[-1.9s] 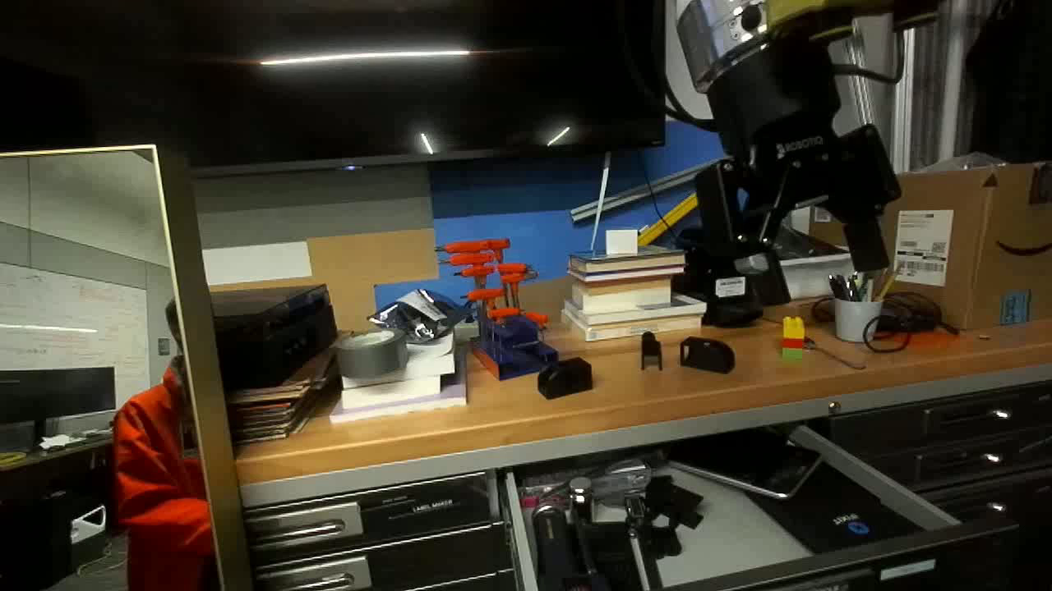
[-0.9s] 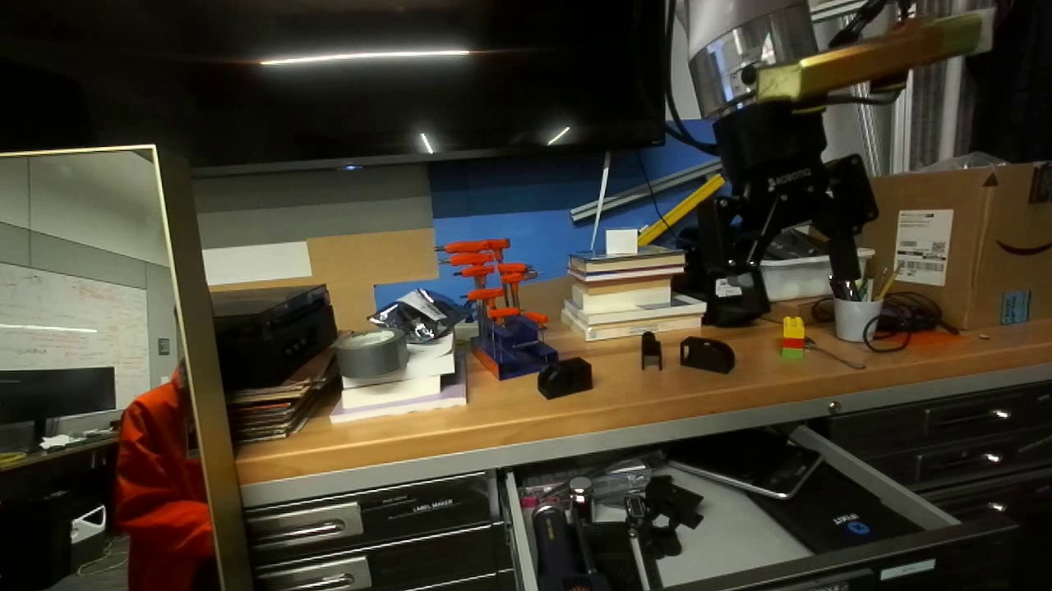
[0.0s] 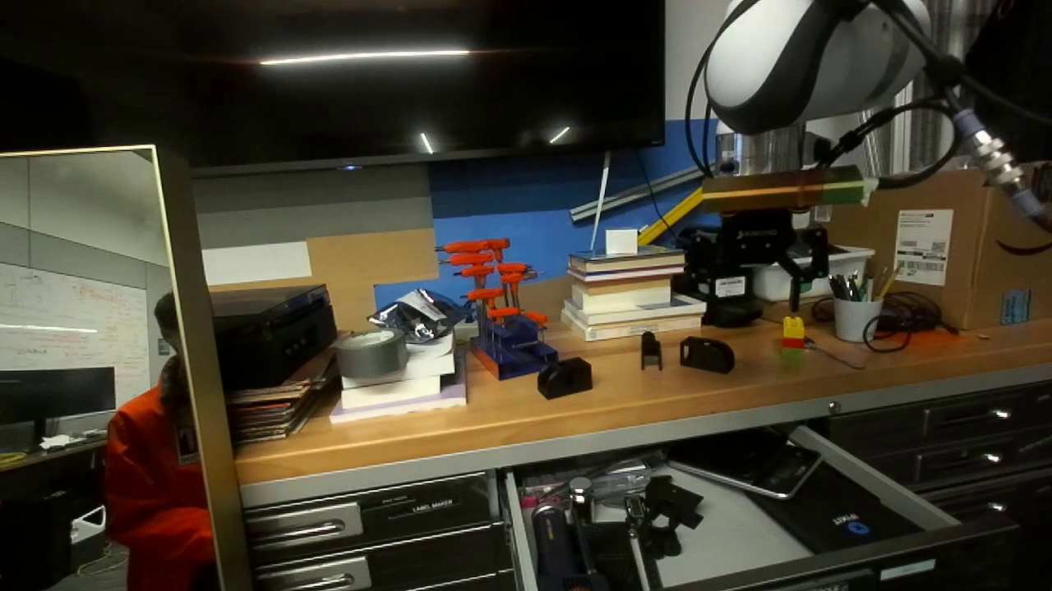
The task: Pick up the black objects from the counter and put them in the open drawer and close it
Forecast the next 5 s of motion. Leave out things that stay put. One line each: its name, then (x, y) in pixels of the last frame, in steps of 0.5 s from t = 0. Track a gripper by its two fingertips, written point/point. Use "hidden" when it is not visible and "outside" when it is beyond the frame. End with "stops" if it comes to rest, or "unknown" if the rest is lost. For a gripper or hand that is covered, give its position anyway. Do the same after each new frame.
gripper: (791, 308)/(717, 309) (747, 319)/(685, 311) (738, 339)/(684, 329) (725, 345)/(678, 332) (711, 343)/(666, 329) (715, 341)/(671, 327) (718, 340)/(673, 326) (711, 336)/(666, 324) (712, 335)/(666, 325) (718, 345)/(670, 338) (716, 354)/(681, 351)

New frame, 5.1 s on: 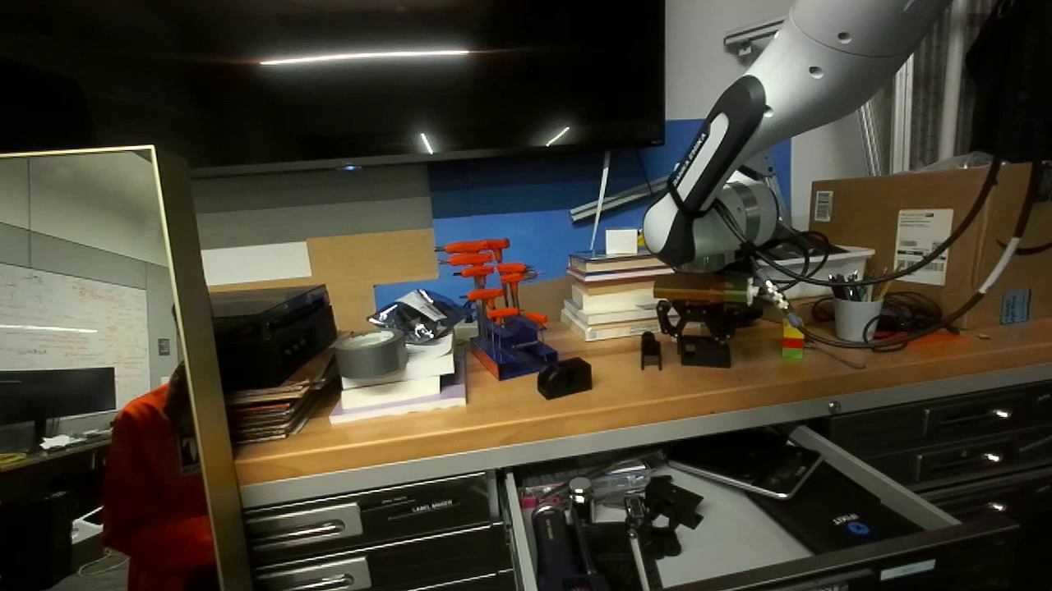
black tape dispenser: (703, 351) (708, 356) (718, 378) (739, 434) (746, 474) (749, 510) (764, 529) (776, 546) (781, 553) stops
gripper: (714, 355)/(683, 352) (716, 363)/(697, 364) (728, 389)/(707, 392) (747, 446)/(724, 450) (751, 481)/(728, 486) (753, 516)/(728, 521) (767, 534)/(740, 539) (796, 532)/(744, 539) (796, 486)/(727, 498) (747, 376)/(685, 391) (709, 324)/(654, 335)

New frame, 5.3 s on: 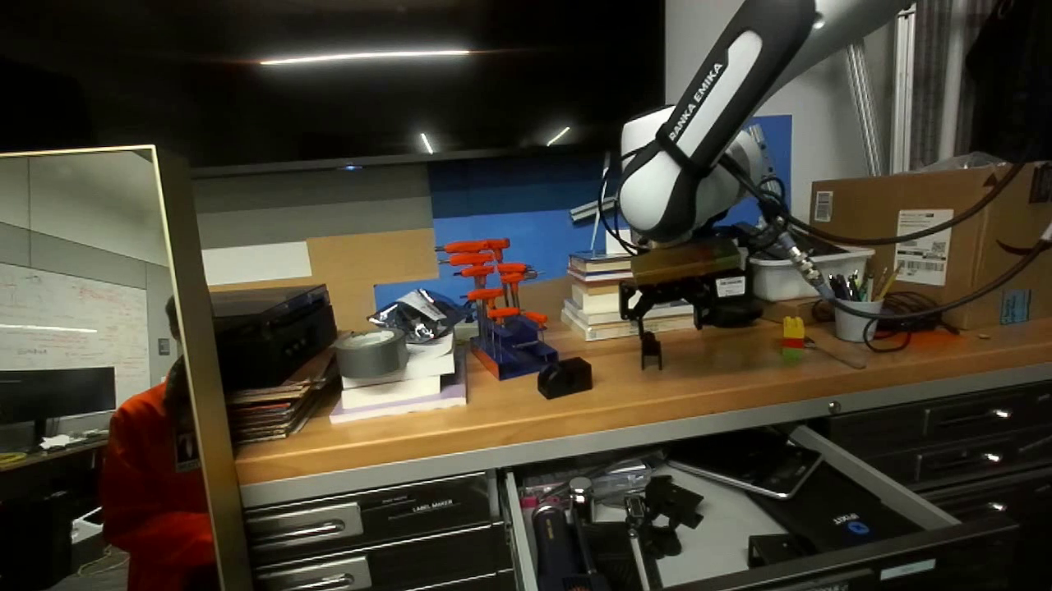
black tape dispenser: (651, 350) (651, 350) (651, 350) (652, 350) (652, 353) (678, 364) (711, 399) (723, 459) (725, 496) (725, 528) (714, 546)
gripper: (696, 326)/(645, 336) (678, 341)/(630, 346) (676, 349)/(629, 352) (668, 357)/(643, 359) (660, 361)/(640, 364) (686, 367)/(664, 371) (727, 407)/(703, 412) (736, 468)/(708, 472) (739, 503)/(709, 502) (738, 537)/(707, 533) (732, 552)/(700, 547)

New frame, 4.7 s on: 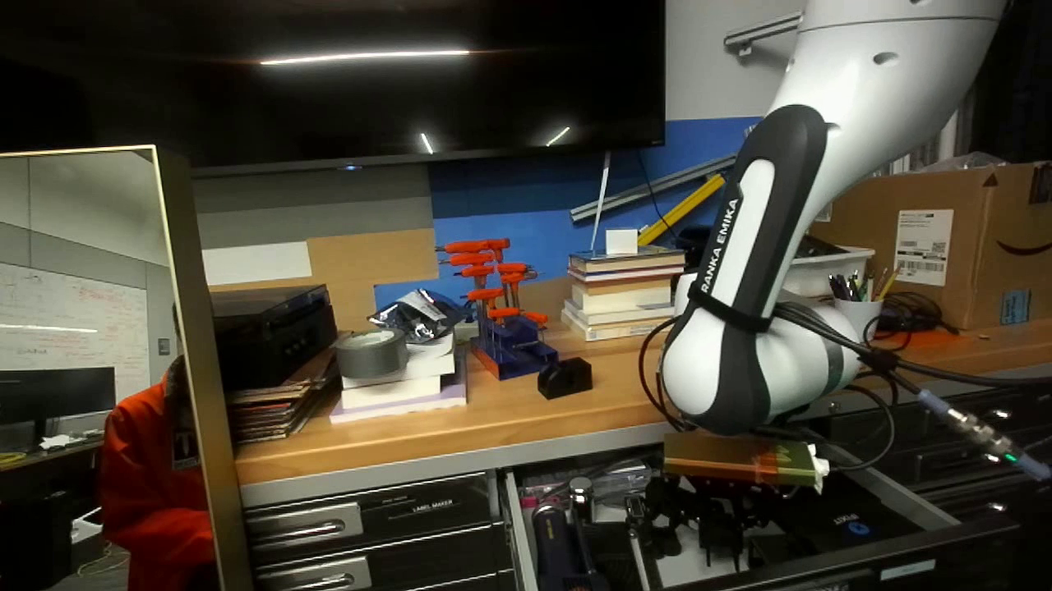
gripper: (735, 546)/(704, 543) (738, 550)/(689, 543) (742, 508)/(673, 504) (720, 410)/(658, 416) (668, 357)/(613, 363) (627, 353)/(577, 355) (609, 368)/(562, 378) (585, 363)/(538, 373) (586, 357)/(542, 370) (591, 352)/(549, 369) (609, 342)/(568, 365)

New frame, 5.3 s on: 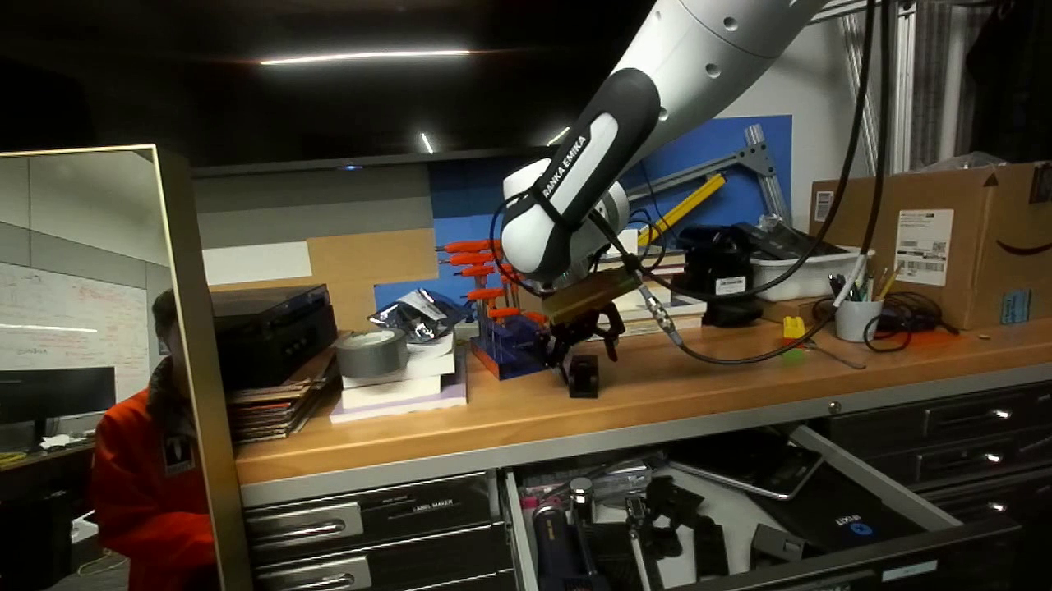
black tape dispenser: (584, 376) (584, 376) (585, 374) (605, 379) (666, 395) (729, 413) (740, 456) (738, 489) (727, 489) (727, 482) (732, 491)
gripper: (612, 358)/(569, 380) (613, 380)/(573, 395) (601, 385)/(576, 393) (620, 387)/(594, 394) (688, 396)/(659, 405) (748, 420)/(719, 428) (764, 479)/(739, 483) (753, 504)/(730, 510) (739, 503)/(718, 511) (737, 487)/(718, 495) (748, 498)/(730, 508)

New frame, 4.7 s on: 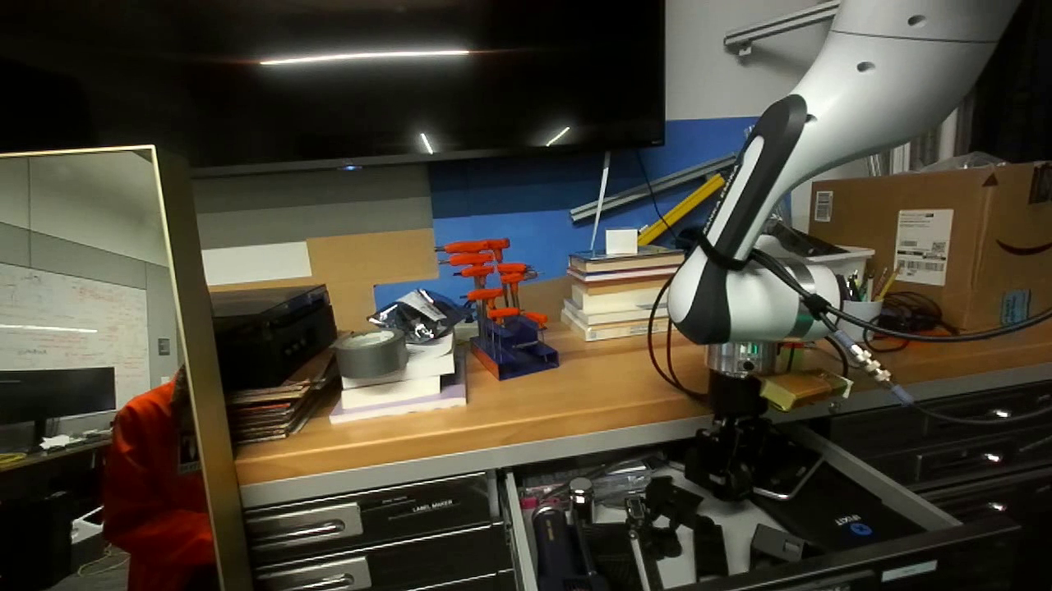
black tape dispenser: (778, 547) (778, 547) (778, 547) (778, 547) (778, 547) (778, 547) (778, 547) (778, 547) (778, 547) (768, 539) (730, 494)
black tape dispenser: (710, 550) (710, 550) (710, 550) (710, 550) (710, 550) (710, 550) (710, 550) (710, 550) (710, 550) (703, 542) (672, 499)
black tape dispenser: (728, 479) (735, 500) (733, 505) (728, 502) (728, 502) (728, 502) (728, 502) (728, 502) (728, 502) (721, 497) (690, 466)
black metal drawer: (740, 522) (740, 522) (740, 522) (740, 522) (740, 522) (740, 522) (740, 522) (740, 522) (740, 522) (731, 515) (692, 491)
gripper: (742, 489)/(723, 498) (752, 505)/(734, 514) (758, 496)/(723, 514) (755, 475)/(718, 491) (796, 463)/(737, 477) (862, 495)/(779, 502) (922, 537)/(821, 525) (938, 562)/(840, 530) (932, 581)/(852, 533) (906, 565)/(841, 513) (836, 518)/(783, 475)

